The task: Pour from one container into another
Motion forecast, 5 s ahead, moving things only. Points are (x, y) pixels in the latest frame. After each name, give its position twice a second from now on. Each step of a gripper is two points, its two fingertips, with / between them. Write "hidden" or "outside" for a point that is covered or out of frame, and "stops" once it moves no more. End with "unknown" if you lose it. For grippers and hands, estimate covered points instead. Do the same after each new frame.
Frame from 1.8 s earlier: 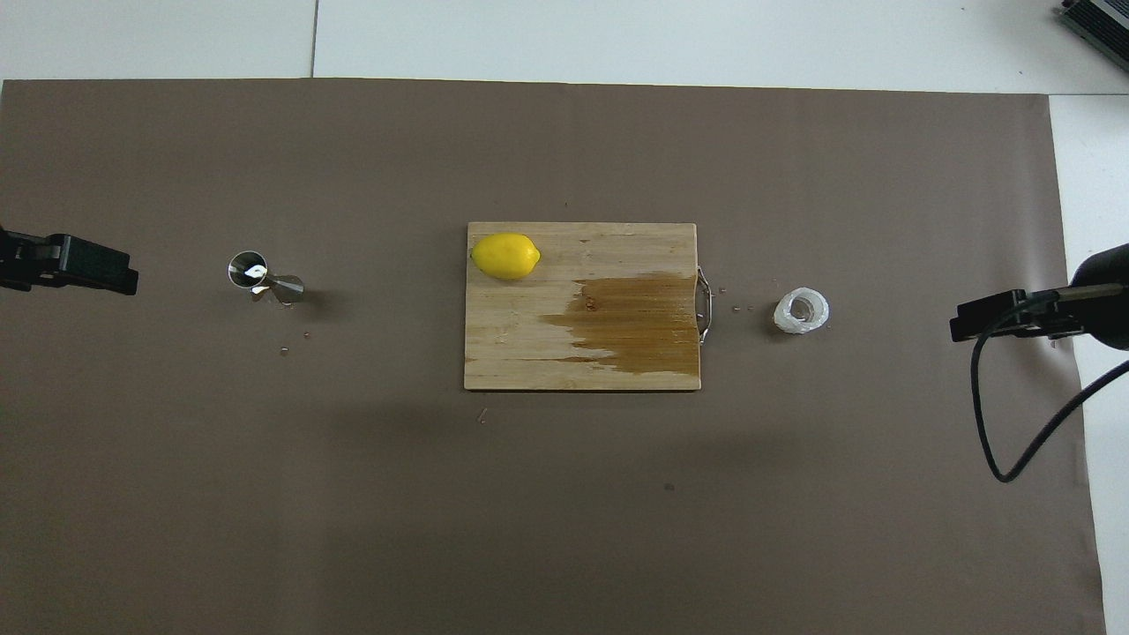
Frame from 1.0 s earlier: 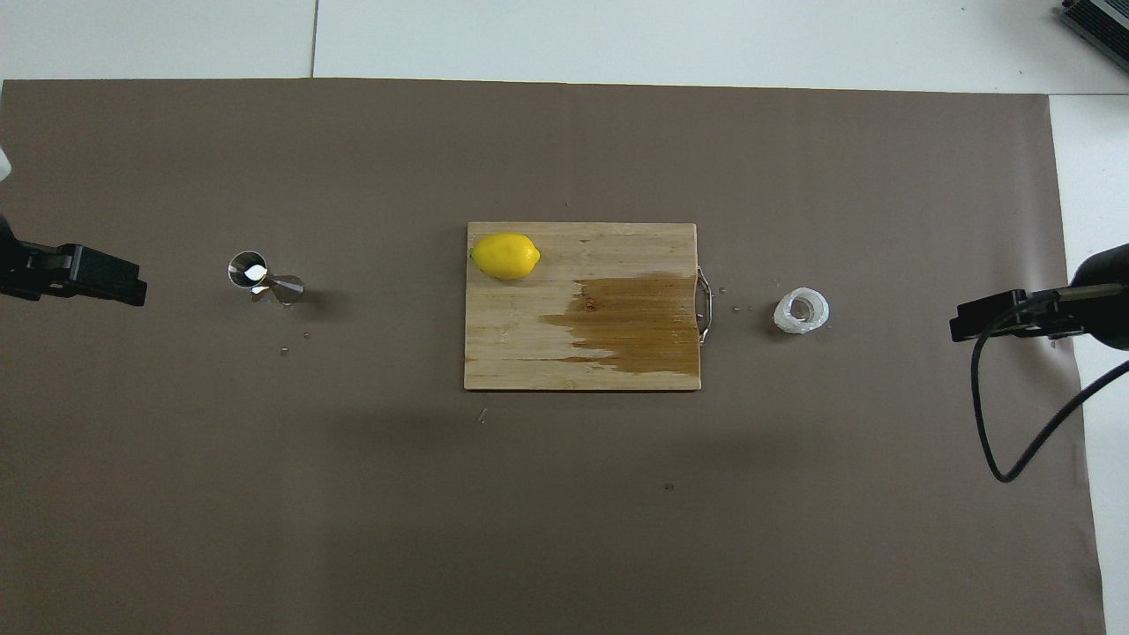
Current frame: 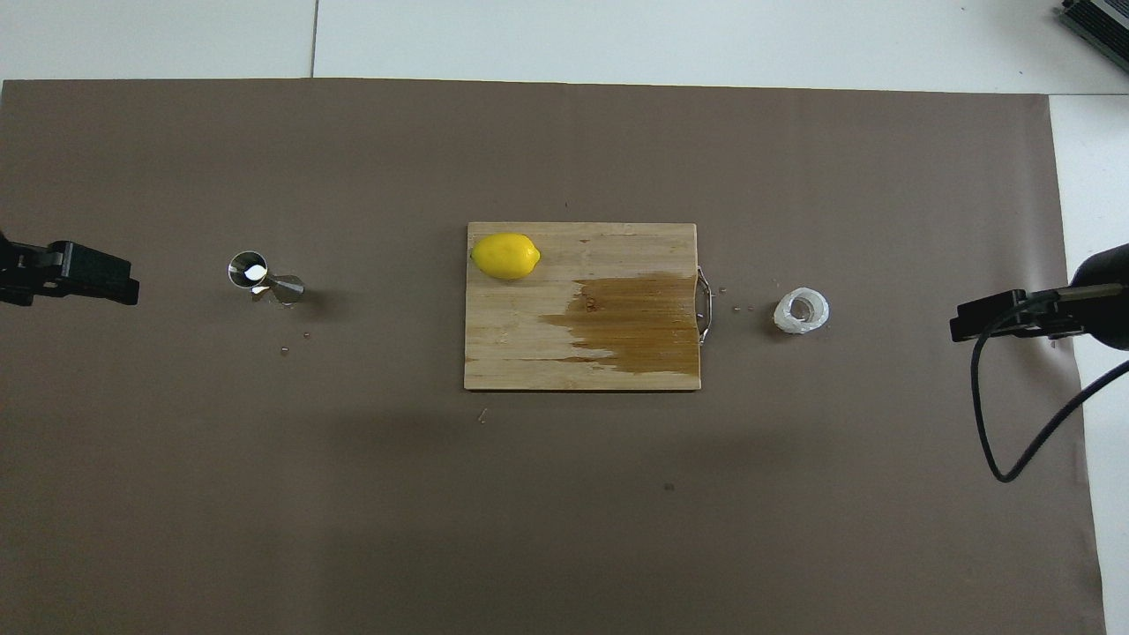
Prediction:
robot's left gripper: (126, 291)/(26, 292) (136, 321)/(60, 361) (156, 316)/(107, 377) (169, 278)/(138, 357) (186, 258)/(160, 333) (201, 247)/(175, 321) (215, 242)/(189, 313) (221, 238)/(196, 307) (232, 226)/(212, 293) (246, 226)/(226, 291) (249, 229)/(228, 293)

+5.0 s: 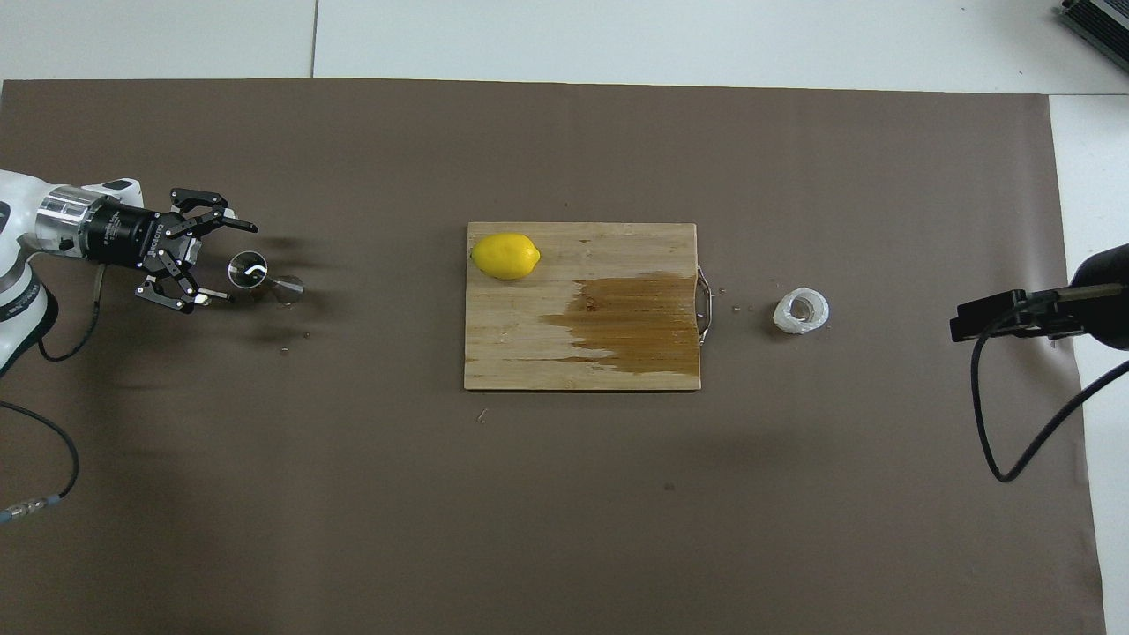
robot's left gripper: (249, 230)/(228, 294) (255, 247)/(230, 310) (256, 252)/(230, 314) (261, 249)/(238, 311) (262, 249)/(239, 311) (263, 249)/(240, 310) (264, 252)/(245, 306) (266, 257)/(250, 302) stops

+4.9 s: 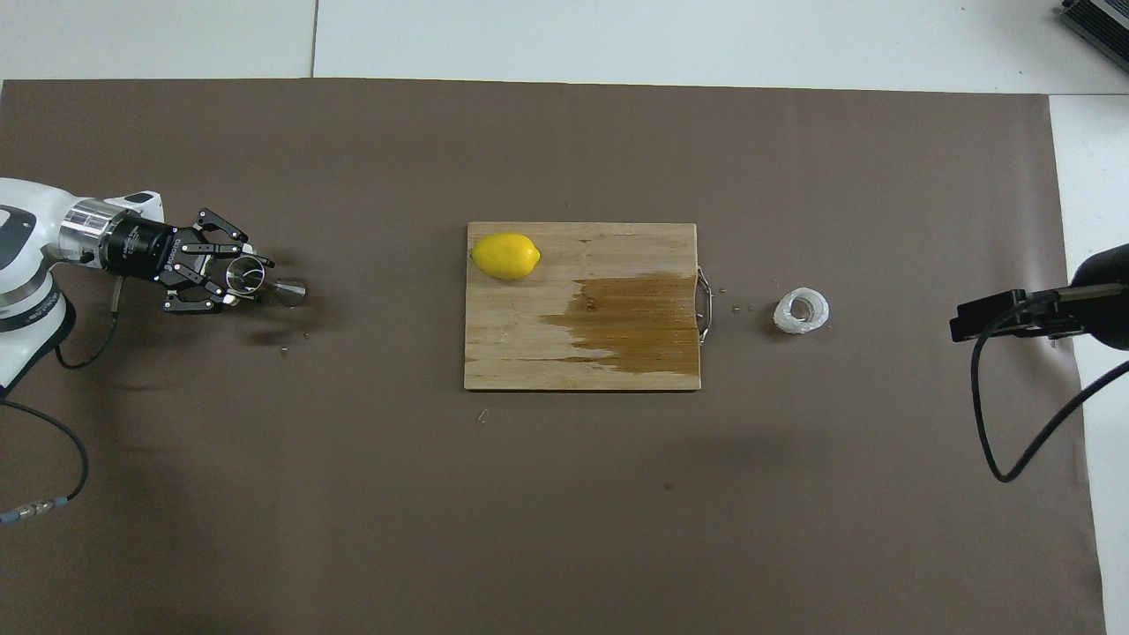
steel jigger: (265, 282) (266, 281) (269, 277) (282, 266) (328, 261) (399, 257) (473, 249) (544, 248) (618, 270) (637, 293) (635, 306)
robot's left gripper: (266, 264)/(255, 296) (266, 265)/(255, 296) (269, 263)/(258, 295) (279, 246)/(268, 279) (336, 242)/(323, 277) (404, 236)/(392, 272) (489, 227)/(482, 263) (556, 219)/(554, 254) (633, 252)/(634, 286) (640, 270)/(644, 303) (645, 288)/(651, 319)

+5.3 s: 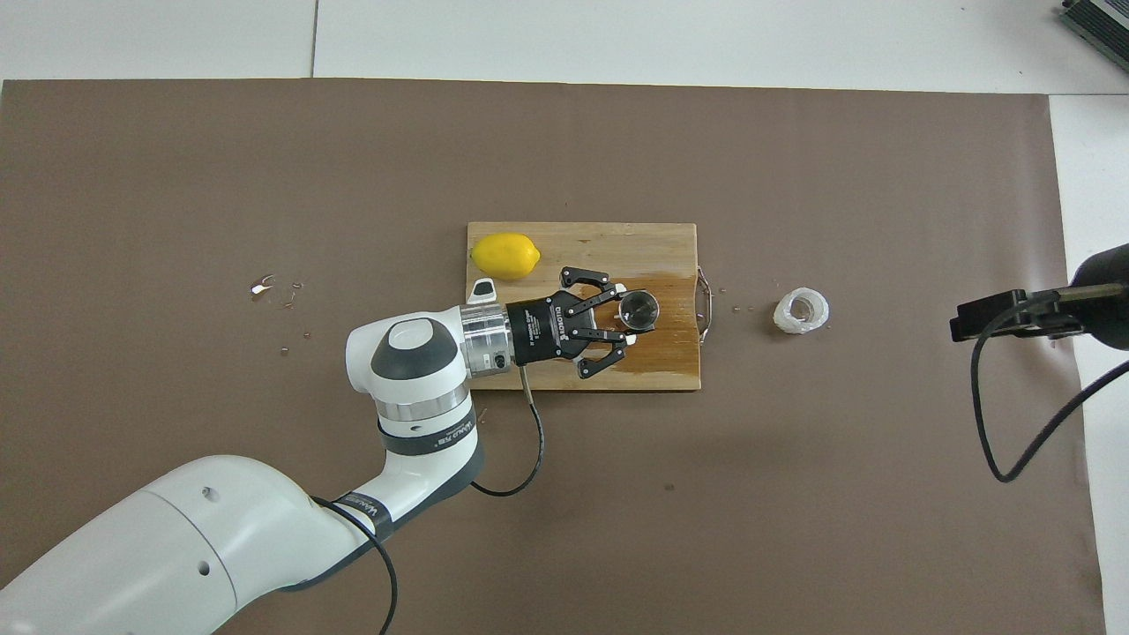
robot's left gripper: (641, 290)/(648, 321) (639, 291)/(647, 321) (637, 290)/(645, 320) (628, 278)/(643, 336) (633, 268)/(649, 336) (650, 265)/(660, 341) (589, 223)/(587, 304) (548, 238)/(518, 308) (489, 267)/(425, 304) (383, 265)/(303, 272) (249, 256)/(156, 257)
robot's right gripper: (1050, 327)/(959, 329) (1050, 327)/(959, 329) (1050, 329)/(959, 331) (1047, 324)/(961, 338) (1022, 304)/(982, 370) (919, 287)/(915, 354) (836, 283)/(837, 344) (805, 281)/(809, 340) (785, 285)/(791, 344) (780, 295)/(784, 332) (785, 289)/(787, 321)

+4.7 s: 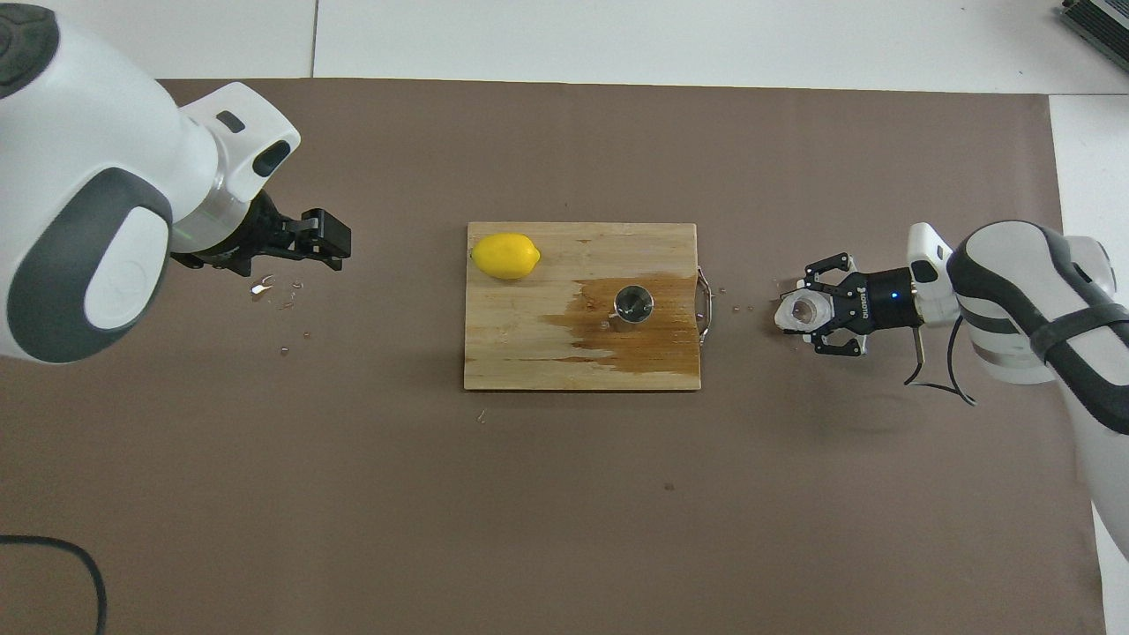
small translucent cup: (803, 312) (781, 302) (758, 295) (731, 293) (697, 298) (684, 302) (676, 305) hidden hidden hidden hidden
robot's left gripper: (336, 258)/(252, 265) (211, 267)/(115, 263) (134, 296)/(31, 289) (107, 305)/(5, 303) (111, 301)/(9, 299) (122, 294)/(22, 292) (123, 330)/(24, 328) (118, 376)/(18, 374) (117, 341)/(17, 340) (111, 296)/(10, 295) (116, 303)/(15, 301)
robot's right gripper: (780, 298)/(784, 329) (784, 285)/(786, 317) (742, 295)/(740, 328) (726, 285)/(718, 320) (706, 286)/(696, 321) (694, 284)/(685, 321) (693, 281)/(688, 318) (695, 278)/(691, 315) (685, 283)/(680, 320) stops

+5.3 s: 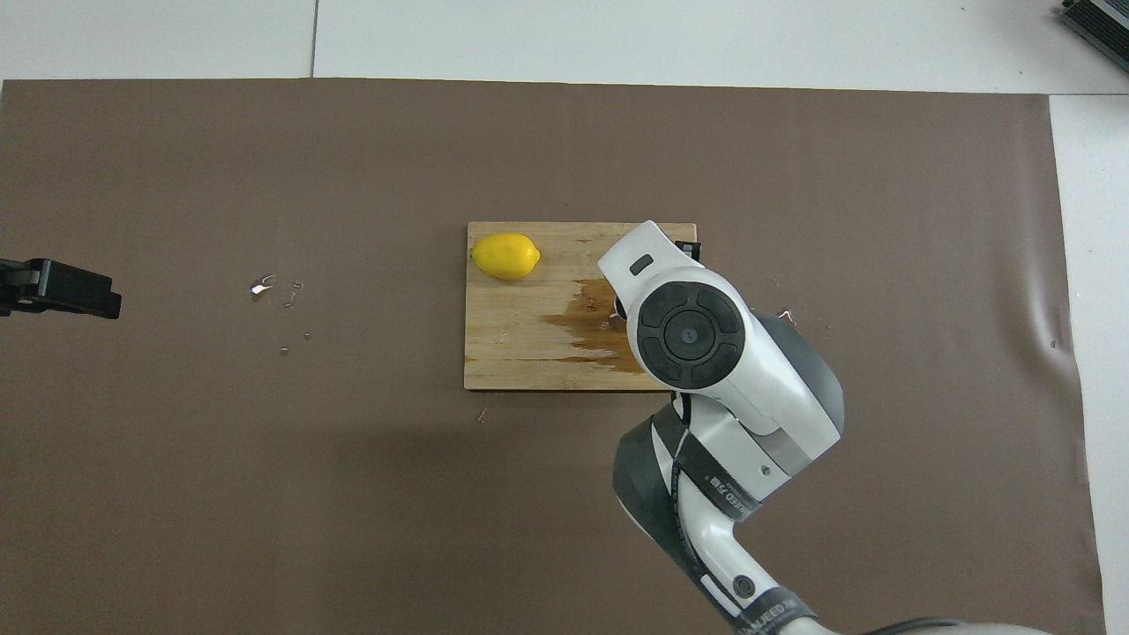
small translucent cup: hidden hidden hidden hidden (660, 302) (694, 278) (769, 275) (787, 293) (794, 304) stops
robot's left gripper: (107, 304)/(4, 302) (109, 306)/(5, 301) (107, 304)/(2, 299) (106, 299)/(2, 293) (106, 285)/(1, 281) (93, 276)/outside (93, 276)/outside (93, 277)/outside (87, 277)/outside (97, 279)/outside (94, 279)/outside
robot's right gripper: (681, 281)/(677, 317) (679, 281)/(676, 317) (679, 281)/(676, 317) (676, 284)/(672, 320) (669, 281)/(666, 317) (697, 261)/(694, 299) (760, 255)/(759, 292) (774, 278)/(773, 311) (777, 293)/(777, 324) (793, 270)/(789, 329) (839, 286)/(823, 348)

